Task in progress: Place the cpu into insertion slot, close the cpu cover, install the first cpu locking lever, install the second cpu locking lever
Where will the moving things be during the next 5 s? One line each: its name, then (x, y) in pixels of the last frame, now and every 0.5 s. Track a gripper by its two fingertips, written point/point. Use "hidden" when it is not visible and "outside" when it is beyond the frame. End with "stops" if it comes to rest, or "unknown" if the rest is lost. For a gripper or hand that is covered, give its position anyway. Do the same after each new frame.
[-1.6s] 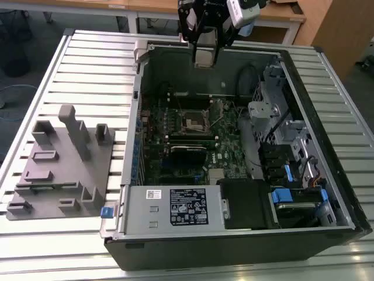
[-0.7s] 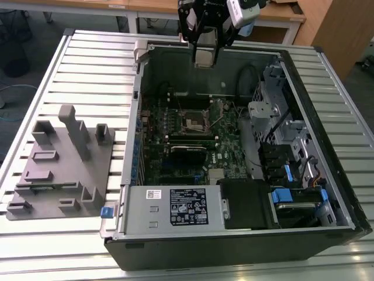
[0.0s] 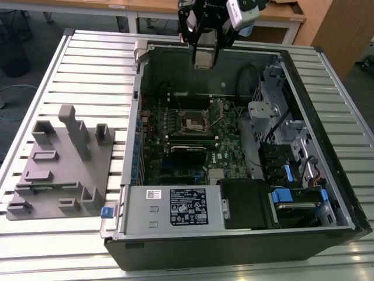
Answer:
silver square CPU: (204, 60) (204, 63) (203, 65) (203, 66) (203, 66) (203, 67) (203, 68) (203, 69) (202, 71) stops
black robot gripper: (194, 63)/(214, 64) (194, 65)/(214, 66) (193, 66)/(213, 68) (193, 67)/(213, 68) (193, 68)/(213, 69) (193, 69)/(213, 70) (193, 70)/(213, 71) (193, 71)/(213, 72) (193, 72)/(212, 74) stops

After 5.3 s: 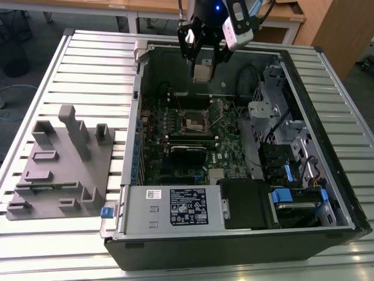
silver square CPU: (202, 74) (202, 75) (202, 75) (202, 76) (202, 78) (201, 79) (201, 80) (201, 82) stops
black robot gripper: (192, 76)/(212, 77) (192, 77)/(212, 78) (192, 77)/(212, 78) (192, 78)/(211, 79) (192, 80)/(211, 81) (192, 81)/(211, 82) (192, 82)/(211, 83) stops

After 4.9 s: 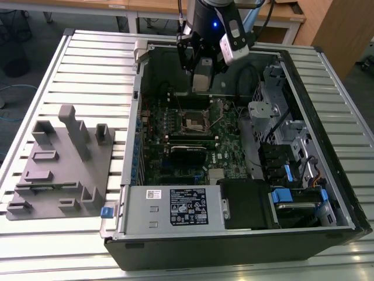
silver square CPU: (200, 84) (200, 84) (200, 86) (200, 87) (200, 88) (200, 89) (200, 89) (200, 90) stops
black robot gripper: (192, 85)/(210, 86) (192, 85)/(210, 87) (191, 87)/(210, 88) (191, 88)/(209, 89) (191, 90)/(209, 91) (191, 90)/(209, 91) (191, 90)/(209, 92) (191, 91)/(209, 92) stops

